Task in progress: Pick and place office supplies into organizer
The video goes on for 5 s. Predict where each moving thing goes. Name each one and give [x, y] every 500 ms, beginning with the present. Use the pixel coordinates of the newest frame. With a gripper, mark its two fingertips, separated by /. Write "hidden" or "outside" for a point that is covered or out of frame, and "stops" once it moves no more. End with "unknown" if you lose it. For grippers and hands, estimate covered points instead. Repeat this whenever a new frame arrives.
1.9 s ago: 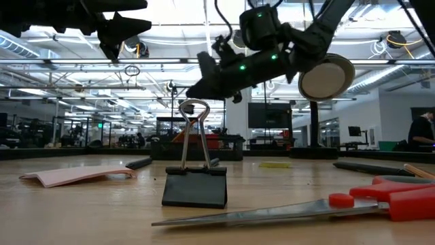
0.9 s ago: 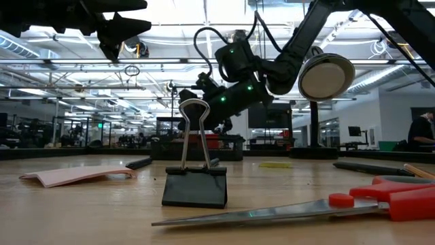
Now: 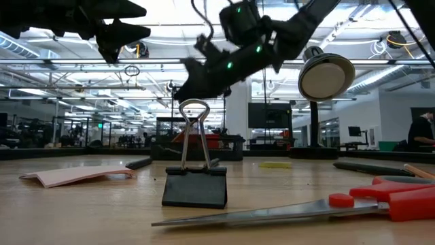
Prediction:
large black binder clip: [194, 170] [194, 170] [194, 170] [194, 170] [194, 170] [194, 170] [194, 170] [194, 170] [194, 170] [194, 170] [197, 160]
robot's left gripper: [152, 32]/[147, 14] [151, 44]/[146, 27] [150, 58]/[135, 43] [159, 79]/[140, 65] [196, 78]/[169, 56] [207, 68]/[187, 44] [201, 70]/[180, 42] [202, 107]/[180, 89] [206, 99]/[182, 76] [225, 132]/[204, 117] [217, 156]/[200, 149]
robot's right gripper: [176, 96]/[181, 97] [199, 59]/[203, 61] [268, 56]/[268, 61] [289, 61]/[289, 67] [289, 62]/[289, 68] [290, 67]/[290, 73] [290, 68]/[290, 73] [290, 68]/[290, 74] [290, 69]/[290, 74] [291, 71]/[291, 76] [291, 73]/[291, 78]

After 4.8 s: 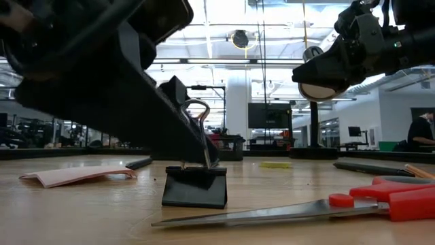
large black binder clip: [194, 170] [200, 145] [205, 120] [203, 105] [189, 104] [174, 103] [172, 110] [176, 122] [166, 146] [164, 151] [164, 151]
robot's left gripper: [216, 156]/[197, 148] [217, 150]/[208, 146] [220, 134]/[218, 133] [207, 74]/[207, 73] [190, 58]/[190, 58] [174, 93]/[174, 93] [174, 107]/[174, 107] [177, 116]/[177, 116] [177, 118]/[179, 117] [183, 115]/[186, 114] [199, 71]/[200, 68]
robot's right gripper: [291, 72]/[291, 77] [291, 73]/[291, 78] [291, 73]/[291, 78] [292, 76]/[292, 81] [292, 77]/[292, 81] [292, 77]/[292, 82] [292, 77]/[292, 81] [292, 77]/[292, 81] [292, 77]/[292, 82] [293, 80]/[293, 84] [339, 36]/[322, 48]

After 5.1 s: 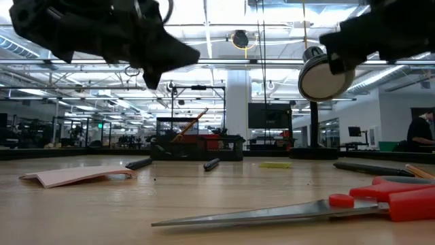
red-handled scissors: [353, 205] [353, 205] [353, 205] [352, 204] [343, 197] [331, 187] [305, 157] [274, 117] [251, 91] [235, 88] [219, 87]
robot's left gripper: [199, 59]/[199, 55] [191, 46]/[184, 24] [184, 69]/[178, 51] [185, 70]/[179, 53] [185, 70]/[180, 53] [185, 70]/[180, 53] [185, 69]/[180, 51] [178, 71]/[177, 42] [155, 85]/[161, 52] [147, 81]/[154, 47] [142, 80]/[148, 43]
robot's right gripper: [338, 25]/[320, 37] [364, 28]/[332, 41] outside/[408, 95] outside outside outside [430, 180]/[421, 177] [362, 121]/[357, 119] [333, 121]/[328, 119] [302, 111]/[299, 109] [276, 104]/[274, 102]

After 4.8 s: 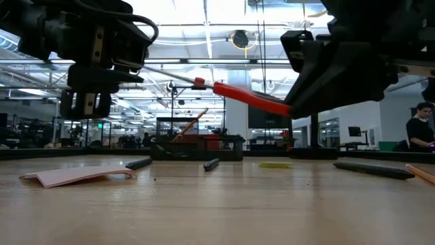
red-handled scissors: [222, 88] [216, 85] [210, 82] [207, 77] [207, 78] [208, 78] [213, 75] [218, 65] [221, 35] hidden hidden
robot's left gripper: [143, 80]/[150, 44] [140, 85]/[146, 49] [141, 80]/[146, 53] [146, 58]/[146, 55] [145, 58]/[145, 57] [141, 66]/[141, 66] [139, 67]/[139, 67] [160, 60]/[160, 60] [176, 33]/[176, 33] outside outside
robot's right gripper: [289, 114]/[285, 112] [275, 103]/[272, 102] [277, 102]/[274, 100] [275, 100]/[273, 99] [275, 100]/[272, 99] [274, 97]/[267, 94] [276, 65]/[262, 63] outside outside outside outside

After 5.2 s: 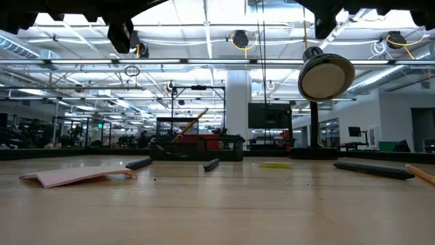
red-handled scissors: hidden hidden hidden hidden [217, 0] [219, 0] [223, 2] [225, 34] [219, 50] [208, 64] [195, 81]
robot's left gripper: outside outside outside [181, 3]/[181, 3] [181, 2]/[181, 2] [182, 9]/outside [167, 37]/[163, 8] [138, 8]/outside [123, 9]/outside stops
robot's right gripper: outside outside outside outside outside outside outside [259, 12]/[258, 14] [239, 34]/[240, 35] [223, 34]/[224, 34] [202, 52]/[202, 53]

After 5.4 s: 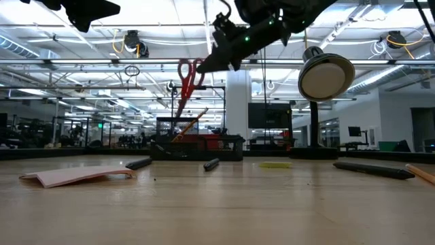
red-handled scissors: [185, 94] [184, 104] [186, 105] [192, 110] [196, 114] stops
robot's left gripper: [122, 9]/outside [122, 8]/outside [123, 11]/outside [124, 15]/outside [130, 16]/outside [131, 20]/[122, 3] stops
robot's right gripper: [197, 70]/[198, 70] [194, 78]/[195, 79] [191, 73]/[193, 75] [193, 56]/[195, 57] [215, 80]/[217, 80] [246, 103]/[241, 97] [236, 100]/[234, 92] [229, 102]/[226, 94] [226, 104]/[224, 96] [219, 107]/[217, 100] [221, 100]/[220, 99]

